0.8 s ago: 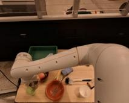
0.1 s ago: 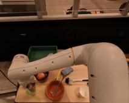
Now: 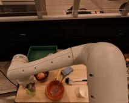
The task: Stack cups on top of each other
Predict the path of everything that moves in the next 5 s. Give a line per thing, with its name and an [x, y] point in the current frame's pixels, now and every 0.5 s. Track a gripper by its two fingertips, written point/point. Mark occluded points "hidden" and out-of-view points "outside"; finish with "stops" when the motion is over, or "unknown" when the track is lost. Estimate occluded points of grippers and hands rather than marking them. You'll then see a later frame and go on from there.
robot's right gripper: [30, 87]/[29, 88] [28, 89]/[27, 90] [28, 89]/[27, 89] [29, 88]/[27, 89] [32, 87]/[24, 92] [36, 85]/[19, 95] [36, 85]/[19, 95] [37, 84]/[20, 94] [39, 82]/[21, 91] [39, 81]/[22, 89] [39, 81]/[22, 89]

